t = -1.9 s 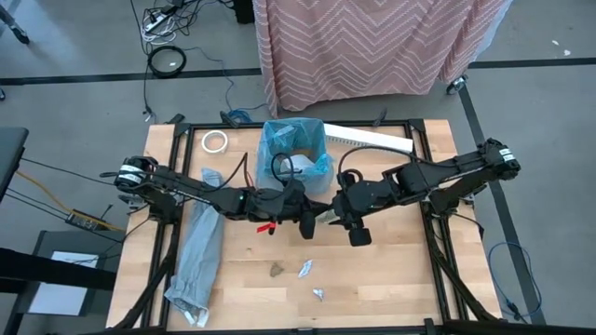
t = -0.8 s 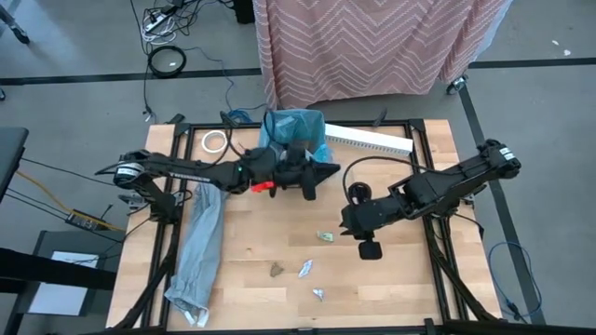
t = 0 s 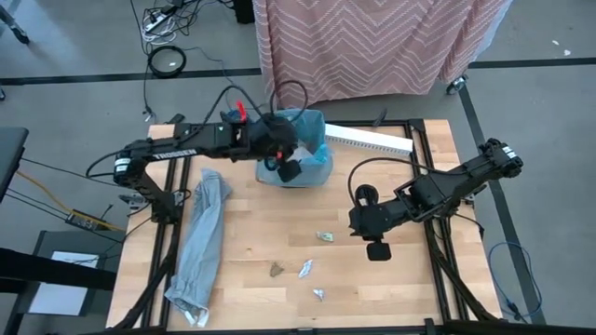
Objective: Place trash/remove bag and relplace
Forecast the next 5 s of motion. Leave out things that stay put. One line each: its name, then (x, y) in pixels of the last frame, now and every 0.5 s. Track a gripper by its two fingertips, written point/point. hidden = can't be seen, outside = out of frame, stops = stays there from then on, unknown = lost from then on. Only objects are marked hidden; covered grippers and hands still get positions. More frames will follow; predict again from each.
pale green crumpled wrapper: (325, 236) (325, 236) (325, 236) (325, 236) (325, 236) (324, 229) (326, 210) (324, 152) hidden hidden hidden
robot's left gripper: (296, 143)/(296, 145) (299, 142)/(303, 151) (265, 113)/(269, 123) (267, 150)/(270, 158) (270, 160)/(272, 166) (269, 161)/(272, 167) (269, 161)/(272, 167) (269, 161)/(272, 167) (270, 165)/(272, 171) (272, 180)/(273, 186) (274, 243)/(273, 250)
robot's right gripper: (352, 234)/(351, 228) (352, 235)/(351, 222) (343, 245)/(342, 231) (332, 232)/(335, 218) (329, 239)/(330, 225) (320, 236)/(321, 232) (321, 226)/(321, 226) (326, 140)/(326, 140) (309, 126)/(309, 125) (301, 143)/(304, 130) (328, 139)/(330, 122)

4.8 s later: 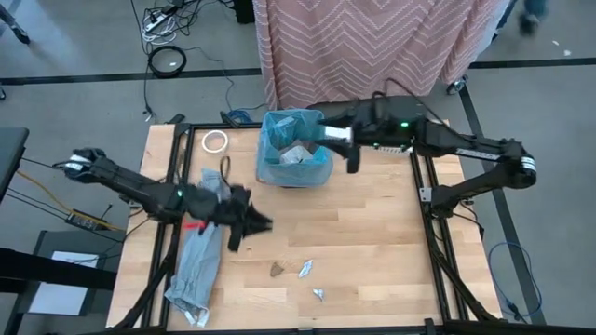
brown crumpled scrap: (276, 270) (276, 270) (276, 270) (276, 270) hidden (298, 248) (298, 212) (297, 176) (297, 147) stops
robot's left gripper: (273, 223)/(272, 229) (280, 261)/(279, 268) (284, 265)/(284, 273) (283, 269)/(283, 276) (282, 271)/(282, 271) (304, 244)/(304, 244) (300, 154)/(300, 154) (299, 123)/(301, 127) (295, 125)/(297, 133) (251, 153)/(253, 162) (250, 177)/(252, 185)
robot's right gripper: (316, 140)/(318, 124) (334, 159)/(334, 142) (335, 166)/(334, 150) (336, 169)/(334, 153) (336, 172)/(334, 157) (337, 167)/(335, 153) (339, 162)/(337, 149) (339, 165)/(337, 151) (348, 222)/(343, 205) (317, 260)/(311, 245) (308, 283)/(301, 269)

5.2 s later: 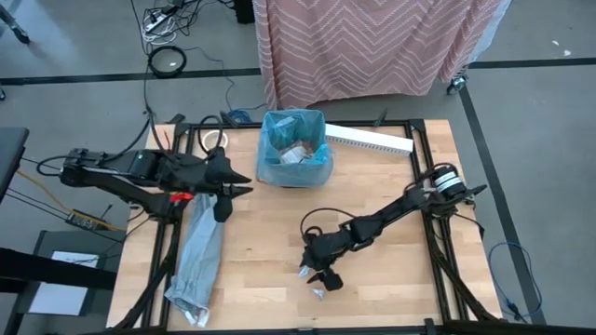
bluish white crumpled wrapper: (305, 269) (304, 269) (304, 224) (311, 130) (306, 126) (299, 146) (296, 154) stops
robot's left gripper: (252, 181)/(253, 189) (255, 180)/(256, 188) (256, 177)/(258, 184) (256, 171)/(259, 179) (256, 171)/(259, 178) (256, 171)/(258, 179) (256, 171)/(258, 178) (263, 174)/(266, 181) (268, 184)/(271, 191) stops
robot's right gripper: (307, 283)/(301, 268) (304, 272)/(303, 269) (298, 239)/(298, 239) (315, 125)/(315, 125) (295, 124)/(295, 124) (297, 141)/(298, 137) (298, 154)/(297, 140) (344, 254)/(337, 237) (335, 293)/(328, 276) (328, 305)/(319, 288) (320, 299)/(313, 282)

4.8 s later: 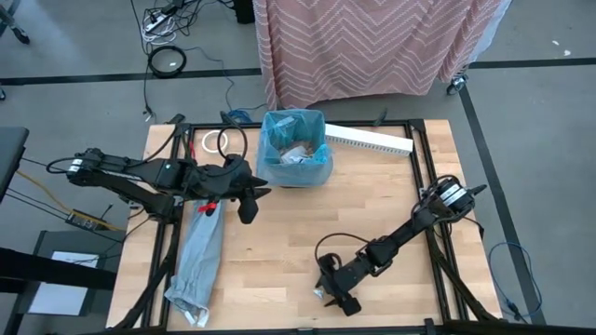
small silvery scrap: (319, 294) (317, 286) (313, 282) (302, 204) (299, 148) (300, 121) hidden hidden hidden hidden hidden
robot's left gripper: (268, 183)/(271, 190) (270, 184)/(274, 191) (277, 186)/(280, 193) (278, 168)/(281, 176) (251, 129)/(257, 135) (249, 119)/(255, 123) (245, 125)/(251, 128) (249, 143)/(254, 143) (254, 165)/(256, 163) (256, 182)/(258, 179) (263, 185)/(265, 182)
robot's right gripper: (324, 305)/(316, 288) (317, 291)/(314, 282) (313, 286)/(313, 285) (299, 210)/(299, 210) (297, 128)/(297, 128) (302, 121)/(304, 114) (332, 133)/(336, 123) (342, 154)/(346, 146) (345, 154)/(348, 147) (345, 149)/(349, 142) (345, 150)/(349, 143)

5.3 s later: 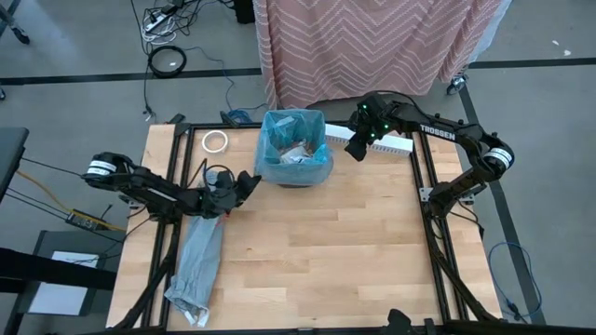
blue plastic trash bag: (293, 148) (293, 148) (293, 148) (292, 147) (292, 147) (292, 147) (291, 150) (289, 151) (294, 149) (297, 144) (302, 138)
robot's left gripper: (260, 179)/(262, 176) (259, 178)/(260, 177) (260, 176)/(260, 176) (260, 173)/(260, 173) (260, 173)/(260, 173) (260, 173)/(260, 172) (261, 174)/(261, 173) (265, 174)/(265, 174) (271, 171)/(271, 171) (270, 164)/(269, 164) (274, 157)/(274, 156)
robot's right gripper: (345, 150)/(349, 143) (344, 147)/(347, 141) (339, 144)/(343, 142) (330, 142)/(333, 140) (323, 142)/(326, 140) (320, 145)/(323, 143) (316, 150)/(318, 148) (315, 146)/(315, 146) (322, 136)/(322, 136) (332, 126)/(332, 126) (335, 116)/(335, 116)

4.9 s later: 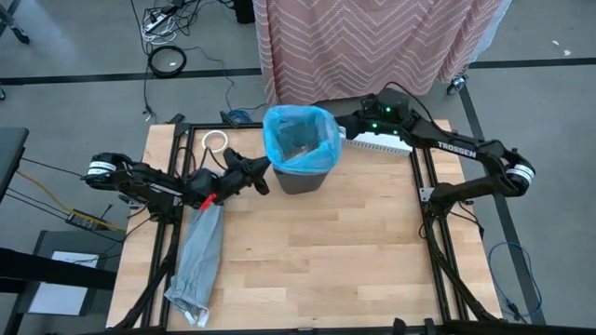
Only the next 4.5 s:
blue plastic trash bag: (301, 140) (305, 134) (307, 129) (305, 135) (305, 141) (295, 139) (288, 138) (287, 143) (279, 150) (283, 149)
robot's left gripper: (274, 157)/(273, 157) (273, 154)/(273, 154) (280, 133)/(280, 133) (281, 109)/(281, 109) (296, 158)/(296, 158) (248, 146)/(248, 146) (239, 116)/(239, 116) (258, 139)/(258, 139) (249, 141)/(249, 141) (260, 141)/(260, 141)
robot's right gripper: (334, 119)/(334, 119) (341, 94)/(341, 94) (331, 80)/(331, 80) (322, 93)/(322, 93) (320, 101)/(320, 101) (320, 104)/(320, 104) (309, 112)/(309, 112) (287, 118)/(287, 118) (275, 147)/(275, 147) (270, 147)/(270, 147)

